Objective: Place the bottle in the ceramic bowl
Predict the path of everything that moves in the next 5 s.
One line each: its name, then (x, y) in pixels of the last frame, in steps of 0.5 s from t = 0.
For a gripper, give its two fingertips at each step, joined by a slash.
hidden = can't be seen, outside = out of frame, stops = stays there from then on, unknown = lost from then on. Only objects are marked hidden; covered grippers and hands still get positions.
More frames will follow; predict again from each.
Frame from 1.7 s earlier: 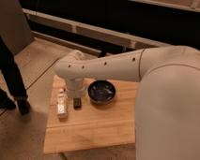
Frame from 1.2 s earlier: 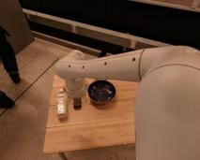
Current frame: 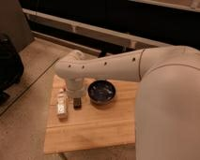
small clear bottle with white label: (62, 104) (62, 104) (62, 104) (62, 104) (62, 104) (62, 104) (62, 104) (62, 104) (62, 104) (63, 104) (66, 102)
robot's right gripper: (69, 105)/(89, 103) (65, 103)/(85, 98) (61, 105)/(81, 98) (62, 105)/(81, 98) (58, 101)/(77, 93) (57, 105)/(74, 96) (56, 106)/(72, 98) (51, 103)/(68, 97) (56, 106)/(72, 101) (58, 107)/(74, 102) (57, 106)/(72, 100)

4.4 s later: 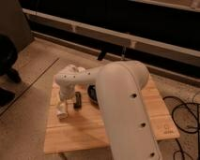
small clear bottle with white label: (62, 105) (66, 102) (66, 102) (68, 100) (71, 95) (80, 90) (87, 88) (77, 92) (73, 98) (89, 93) (96, 88)
robot's right gripper: (58, 107)/(74, 102) (58, 106)/(73, 101) (61, 105)/(69, 102) (67, 102)/(68, 102) (70, 95)/(71, 95) (82, 90)/(83, 89) (87, 84)/(88, 83) (66, 94)/(68, 93) (66, 96)/(67, 95) (90, 88)/(91, 87) (94, 85)/(96, 84)

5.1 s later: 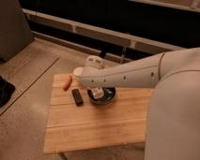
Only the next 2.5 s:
small clear bottle with white label: (96, 87) (104, 84) (104, 86) (101, 87) stops
robot's right gripper: (95, 84)/(96, 84) (105, 82)/(106, 82) (103, 84)/(104, 83) (100, 85)/(101, 85) (96, 86)/(105, 84) (91, 88)/(109, 85)

